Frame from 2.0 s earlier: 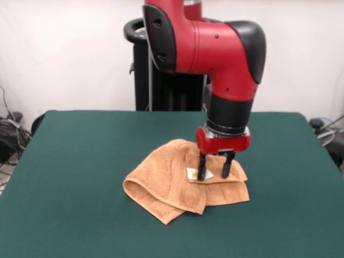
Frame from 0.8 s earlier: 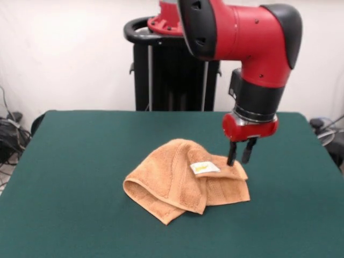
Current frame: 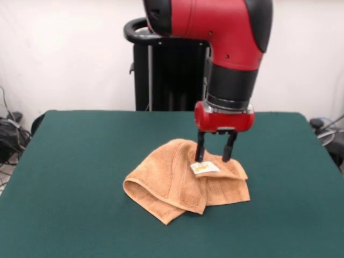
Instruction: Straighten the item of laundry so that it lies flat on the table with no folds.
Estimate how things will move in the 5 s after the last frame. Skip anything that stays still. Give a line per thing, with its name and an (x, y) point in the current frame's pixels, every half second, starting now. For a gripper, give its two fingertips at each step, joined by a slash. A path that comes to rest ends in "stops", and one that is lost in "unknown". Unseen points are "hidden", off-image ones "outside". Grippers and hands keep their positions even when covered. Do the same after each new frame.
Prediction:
orange towel: (184, 179) (184, 179) (183, 179) (179, 177) (177, 180) stops
gripper: (223, 159)/(205, 160) (242, 162)/(222, 159) (230, 160)/(213, 153) (207, 161)/(192, 153) (194, 174)/(180, 166) (223, 178)/(207, 172) (253, 184)/(234, 178) (250, 163)/(232, 156) (220, 151)/(202, 144) (162, 167)/(146, 159) (171, 179)/(156, 171)

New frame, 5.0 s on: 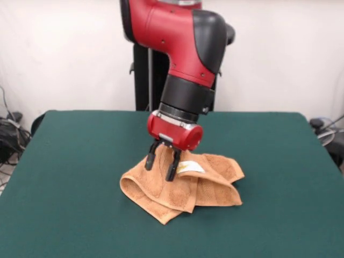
orange towel: (179, 181) (179, 181) (180, 180) (181, 179) (185, 165) (173, 170) (169, 173) (169, 172) (170, 169) (173, 166) (185, 167)
gripper: (169, 178)/(154, 170) (193, 177)/(177, 169) (204, 175)/(188, 167) (212, 175)/(196, 167) (207, 147)/(194, 138) (179, 155)/(173, 151) (173, 155)/(173, 155) (180, 152)/(180, 152) (186, 140)/(186, 140) (191, 135)/(191, 135) (225, 144)/(225, 144)

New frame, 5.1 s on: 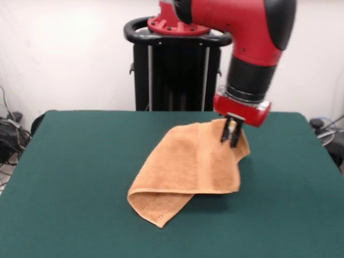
orange towel: (188, 167) (226, 168) (270, 183) (294, 199) (296, 208) (296, 209) (296, 209) (295, 209) (290, 207) (286, 207) (283, 208)
gripper: (231, 144)/(231, 144) (272, 143)/(272, 143) (327, 150)/(327, 150) outside outside outside outside/(335, 169) (313, 193)/(292, 185) (278, 189)/(260, 182) (261, 204)/(243, 197) (255, 202)/(255, 202)

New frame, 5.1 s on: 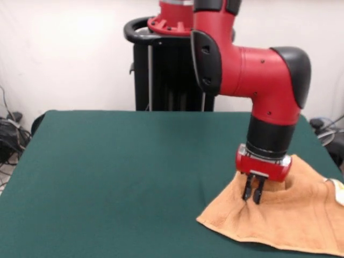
orange towel: (283, 208) (230, 190) (160, 163) (150, 158) (151, 159) (152, 160) (151, 160) (151, 160) (149, 161) (143, 164) (140, 166)
gripper: (253, 201)/(253, 201) (200, 183)/(200, 183) (134, 149)/(134, 149) (127, 152)/(127, 152) (130, 154)/(118, 151) (155, 157)/(139, 154) (197, 167)/(181, 166) (208, 181)/(192, 179) (203, 184)/(189, 180) (177, 192)/(177, 192) (172, 197)/(172, 197)

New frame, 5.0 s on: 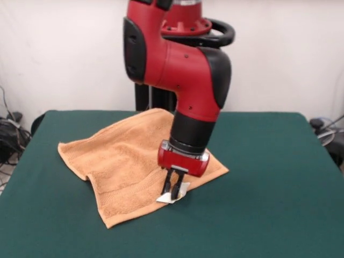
orange towel: (140, 166) (141, 166) (146, 166) (166, 169) (194, 172) (210, 169) (219, 164) (225, 162) (228, 163) stops
gripper: (172, 196)/(172, 196) (174, 197)/(174, 197) (187, 198)/(187, 198) (228, 199)/(228, 199) (266, 195)/(266, 195) (286, 177)/(286, 177) (288, 156)/(288, 156) (305, 153)/(288, 153) (316, 151)/(297, 151) (294, 149)/(274, 149) (243, 169)/(225, 165)

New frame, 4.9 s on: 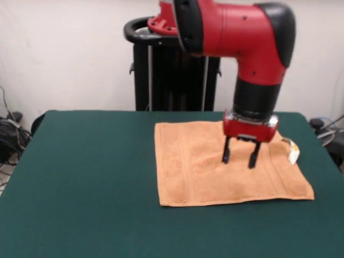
orange towel: (228, 163) (227, 163) (226, 165) (226, 165) (225, 168) (219, 183) (211, 197) (208, 196) stops
gripper: (248, 166)/(230, 163) (224, 175)/(207, 172) (223, 177)/(206, 175) (223, 178)/(206, 176) (222, 180)/(206, 177) (215, 202)/(197, 200) (197, 207)/(179, 203) (176, 134)/(161, 127) (175, 169)/(157, 163) (181, 183)/(162, 179) (191, 195)/(171, 192)

